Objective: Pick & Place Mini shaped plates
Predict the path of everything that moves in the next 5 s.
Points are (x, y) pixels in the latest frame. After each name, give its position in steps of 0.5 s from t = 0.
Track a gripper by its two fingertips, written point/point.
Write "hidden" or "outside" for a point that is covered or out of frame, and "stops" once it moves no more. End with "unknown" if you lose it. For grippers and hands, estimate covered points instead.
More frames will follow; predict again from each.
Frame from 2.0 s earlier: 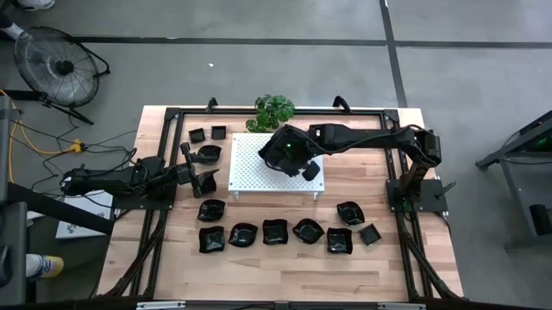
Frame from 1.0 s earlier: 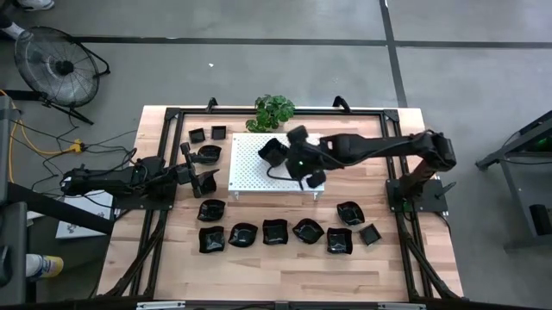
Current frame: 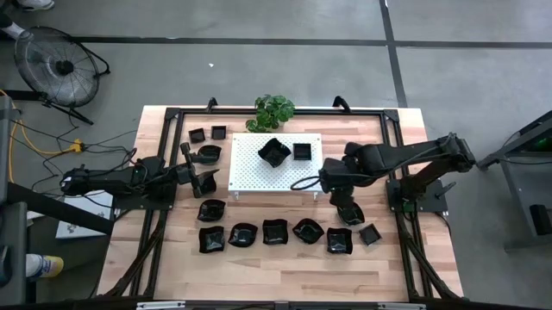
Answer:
black leaf-shaped dish: (350, 213) (350, 213) (350, 213) (350, 213) (350, 213) (350, 213) (349, 214) (348, 209) (328, 201) (298, 190) (267, 179)
robot's right gripper: (339, 181)/(342, 171) (347, 199)/(350, 191) (352, 206)/(357, 201) (352, 206)/(357, 200) (348, 207)/(353, 201) (350, 205)/(351, 203) (352, 206)/(352, 206) (354, 199)/(354, 199) (329, 191)/(329, 191) (291, 178)/(291, 177) (262, 167)/(262, 166)

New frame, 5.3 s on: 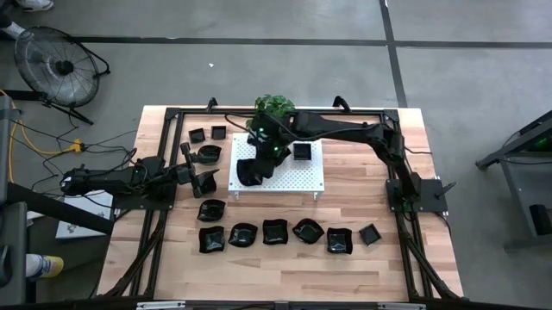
robot's right gripper: (254, 162)/(254, 162) (254, 159)/(254, 158) (254, 159)/(254, 158) (273, 166)/(274, 165) (309, 180)/(311, 171) (337, 203)/(341, 193) (365, 221)/(368, 212) (367, 229)/(365, 220) stops

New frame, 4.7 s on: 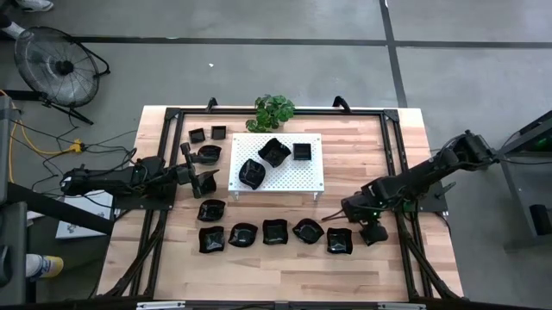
small black square dish: (370, 234) (370, 234) (370, 234) (369, 235) (366, 237) (361, 238) (345, 222) (314, 184) (303, 152) stops
robot's right gripper: (366, 233)/(363, 224) (366, 233)/(363, 224) (365, 231)/(363, 226) (365, 230)/(364, 228) (364, 231)/(364, 231) (360, 231)/(360, 230) (345, 216)/(345, 215) (316, 177)/(316, 177) (308, 150)/(308, 150) stops

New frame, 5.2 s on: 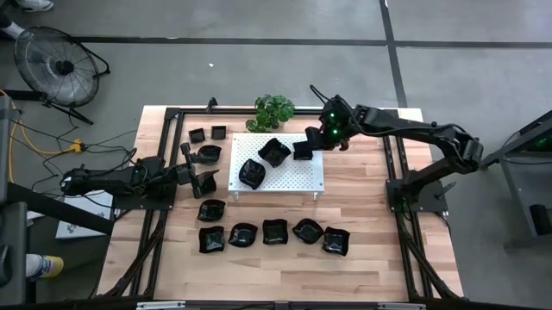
robot's right gripper: (308, 149)/(308, 149) (306, 149)/(309, 149) (308, 149)/(313, 149) (333, 180)/(337, 176) (345, 211)/(347, 204) (347, 231)/(347, 225) (342, 232)/(342, 225) (337, 235)/(337, 229) (336, 235)/(337, 229) (337, 234)/(337, 233) (339, 234)/(339, 234)

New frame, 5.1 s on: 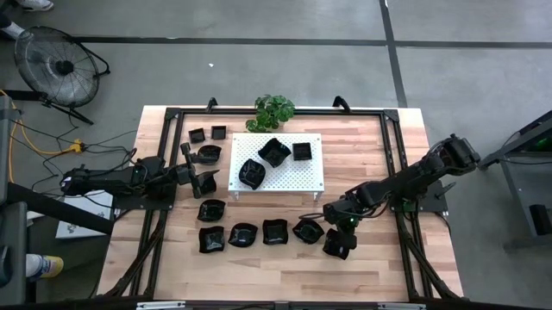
black wavy square dish: (337, 244) (324, 228) (311, 213) (298, 198) (287, 162) (277, 145) (275, 146) (273, 150) stops
robot's right gripper: (339, 234)/(339, 234) (341, 236)/(341, 236) (323, 226)/(323, 226) (305, 187)/(305, 187) (295, 153)/(295, 153) (283, 135)/(283, 135) (283, 137)/(283, 137) (281, 141)/(281, 141) stops

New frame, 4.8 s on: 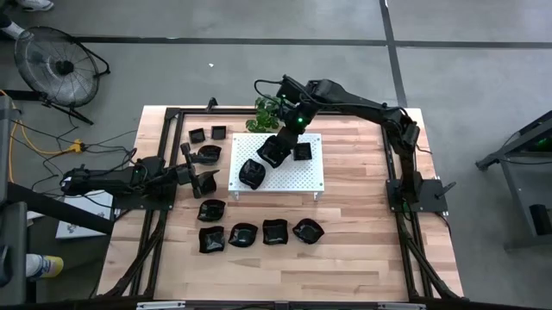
robot's right gripper: (281, 143)/(281, 143) (281, 144)/(281, 144) (280, 144)/(281, 143) (286, 149)/(287, 146) (306, 177)/(306, 174) (312, 215)/(312, 210) (320, 234)/(320, 229) (322, 237)/(321, 233) (320, 237)/(319, 233) (319, 234)/(319, 234) (319, 238)/(319, 237)

